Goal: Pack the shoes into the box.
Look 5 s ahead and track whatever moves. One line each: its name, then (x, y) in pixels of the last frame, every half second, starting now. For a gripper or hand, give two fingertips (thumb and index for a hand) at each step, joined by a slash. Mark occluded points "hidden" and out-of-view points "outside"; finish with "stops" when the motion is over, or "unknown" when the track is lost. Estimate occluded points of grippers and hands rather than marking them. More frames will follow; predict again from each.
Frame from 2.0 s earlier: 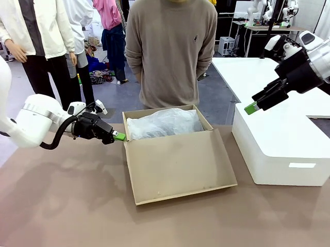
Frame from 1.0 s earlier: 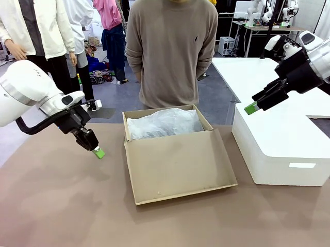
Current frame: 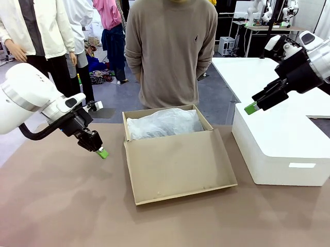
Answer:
brown cardboard shoebox: (175, 153) (175, 153) (175, 153) (175, 153) (176, 153) (176, 153) (177, 153) (178, 153) (179, 152) (181, 149) (181, 142)
robot's left gripper: (106, 157)/(106, 157) (114, 165)/(114, 165) (120, 168)/(120, 168) (126, 169)/(126, 169) (128, 169)/(128, 169) (131, 171)/(131, 171) (136, 170)/(136, 170) (139, 171)/(139, 171) (139, 170)/(139, 170) (140, 166)/(140, 166) (140, 160)/(140, 160)

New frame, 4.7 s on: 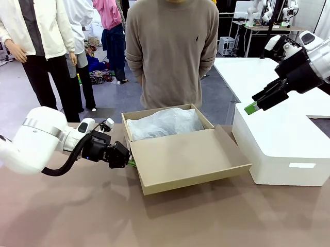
brown cardboard shoebox: (181, 148) (181, 138) (179, 132) (175, 122) (169, 129) (168, 132) stops
robot's left gripper: (140, 164)/(140, 164) (140, 157)/(140, 157) (139, 147)/(139, 147) (136, 137)/(136, 137) (132, 123)/(132, 123) (124, 118)/(124, 118) (116, 117)/(116, 117) (118, 120)/(118, 120) (117, 119)/(117, 119) (113, 117)/(113, 117) (90, 110)/(90, 110)

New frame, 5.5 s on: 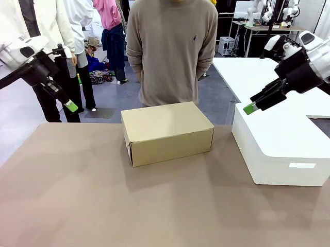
robot's left gripper: (77, 109)/(77, 109) (64, 117)/(64, 117) (60, 118)/(60, 118) (69, 124)/(67, 119) (70, 124)/(65, 113) (64, 124)/(60, 112) stops
robot's right gripper: (252, 102)/(245, 111) (236, 96)/(232, 100) (207, 90)/(207, 90) (201, 87)/(201, 87) (202, 87)/(202, 87) (193, 90)/(193, 90) (176, 99)/(176, 99) (171, 106)/(171, 106) (168, 114)/(167, 114) (167, 120)/(167, 120) (165, 108)/(165, 108)

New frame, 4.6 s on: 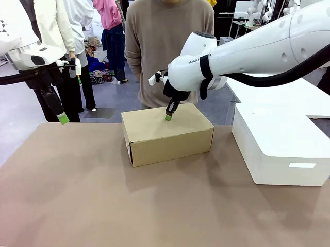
brown cardboard shoebox: (168, 134) (168, 134) (168, 134) (168, 134) (168, 134) (168, 134) (168, 132) (179, 107) (218, 59) (257, 57) (268, 92)
hand on the left: outside outside outside (140, 114)/(137, 120) (131, 115)/(127, 121) (119, 108)/(113, 110) (122, 111)/(118, 121) (136, 90)/(137, 109) (184, 46)/(189, 65) (246, 54)/(250, 68) (262, 93)/(265, 104)
hand on the right: outside outside outside (195, 112)/(196, 117) (200, 114)/(203, 121) (209, 109)/(213, 121) (205, 109)/(210, 120) (208, 85)/(216, 96) (231, 38)/(241, 47) (250, 38)/(259, 45) (253, 70)/(256, 77)
robot's right gripper: (167, 119)/(167, 119) (165, 104)/(165, 104) (165, 98)/(165, 98) (166, 97)/(166, 97) (188, 88)/(187, 90) (228, 94)/(222, 103) (248, 109)/(240, 124) (250, 114)/(241, 129) stops

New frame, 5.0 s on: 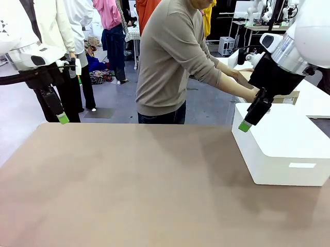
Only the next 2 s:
hand on the left: (262, 93)/(265, 104) (217, 74)/(222, 80) (135, 96)/(140, 98) (143, 118)/(143, 122) (163, 122)/(160, 127)
hand on the right: (253, 70)/(256, 77) (242, 46)/(246, 51) (204, 116)/(203, 121) (210, 116)/(207, 122) (201, 112)/(197, 115)

